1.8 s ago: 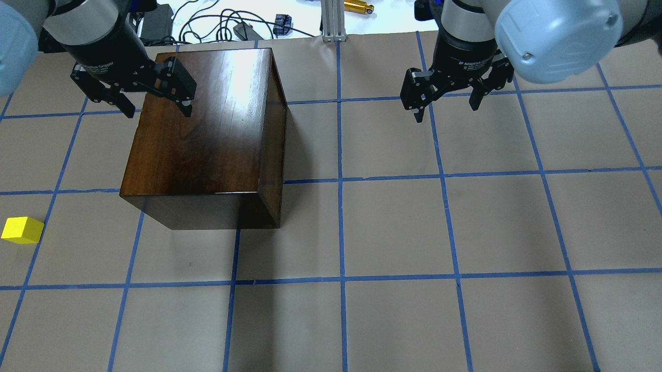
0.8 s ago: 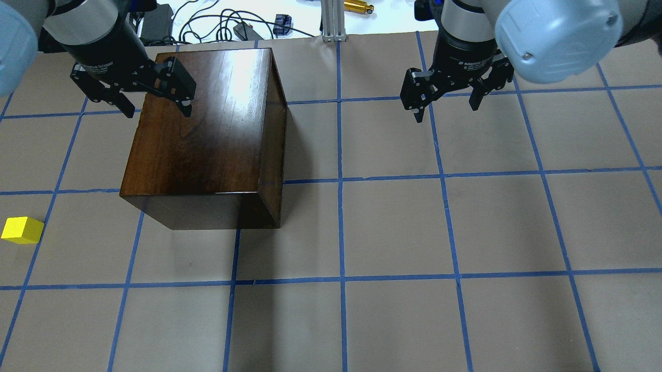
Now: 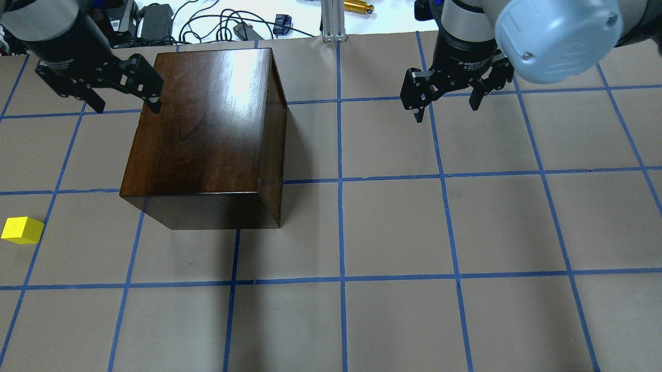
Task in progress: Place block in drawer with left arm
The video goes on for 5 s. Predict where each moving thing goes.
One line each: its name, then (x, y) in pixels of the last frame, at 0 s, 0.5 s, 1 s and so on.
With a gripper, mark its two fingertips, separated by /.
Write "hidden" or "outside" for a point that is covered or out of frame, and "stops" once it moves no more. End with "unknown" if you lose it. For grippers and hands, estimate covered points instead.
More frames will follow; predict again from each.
robot's left gripper: (76, 109)/(127, 108) outside/(44, 118) outside/(41, 120) (50, 133)/(82, 128) (91, 136)/(117, 128) (110, 137)/(134, 127) (120, 142)/(144, 132) (125, 144)/(148, 135) (125, 146)/(148, 137) (117, 144)/(141, 135) (109, 146)/(134, 137)

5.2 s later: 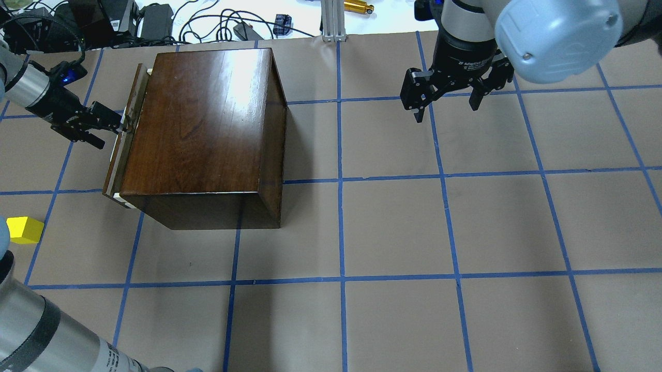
wooden drawer with metal handle: (176, 136) (159, 137) (146, 138) (134, 139) (129, 139) stops
robot's left gripper: (105, 146)/(130, 137) (87, 150)/(113, 142) (72, 154)/(98, 145) (59, 157)/(85, 147) (50, 158)/(76, 148) (30, 147)/(60, 136) outside/(19, 127) outside/(16, 126) (40, 127)/(91, 115) (122, 118)/(174, 109) (146, 117)/(198, 112)

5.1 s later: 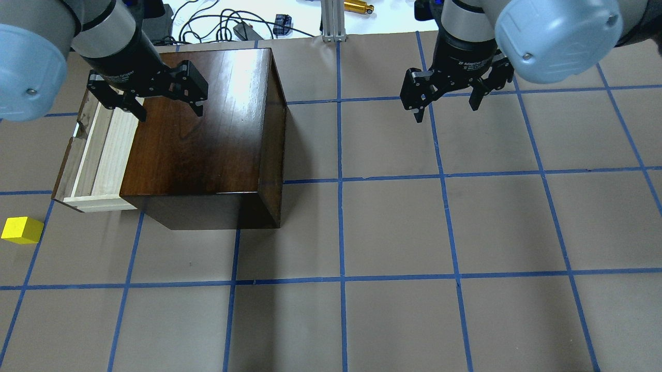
robot's left gripper: (147, 117)/(199, 111) (147, 116)/(199, 111) (137, 114)/(189, 111) (80, 116)/(130, 119) (5, 133)/(46, 144) outside outside (4, 190)/outside (19, 206)/(9, 241) (26, 215)/(16, 249) (31, 218)/(22, 252)

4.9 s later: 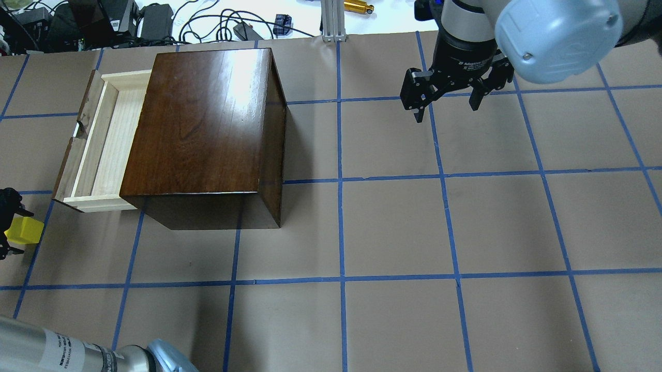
yellow block: (23, 230) (23, 230) (23, 231) (24, 233) (24, 234) hidden hidden hidden (33, 113) (98, 123) (114, 134)
robot's left gripper: (31, 217)/(22, 252) (34, 219)/(24, 252) (32, 221)/(23, 254) (33, 228)/(28, 248) (34, 228)/(28, 247) (28, 223)/(23, 243) outside outside (50, 111)/(43, 132) (108, 124)/(103, 143) (121, 133)/(117, 152)

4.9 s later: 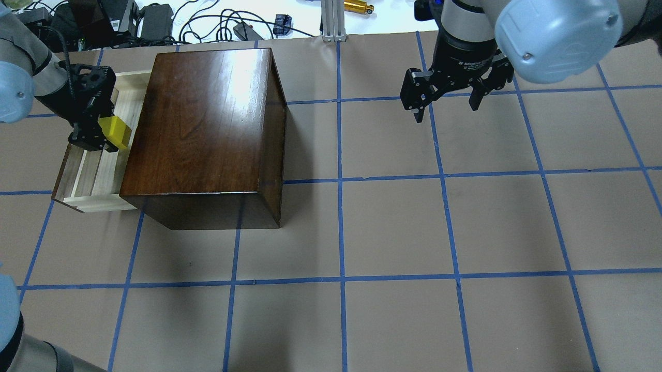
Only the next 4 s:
robot's left gripper: (121, 132)/(116, 151) (119, 125)/(112, 155) (94, 115)/(84, 152) (67, 115)/(63, 156) (65, 95)/(90, 128) (112, 93)/(160, 103) (130, 105)/(182, 98) (141, 118)/(194, 111) (143, 120)/(196, 113)

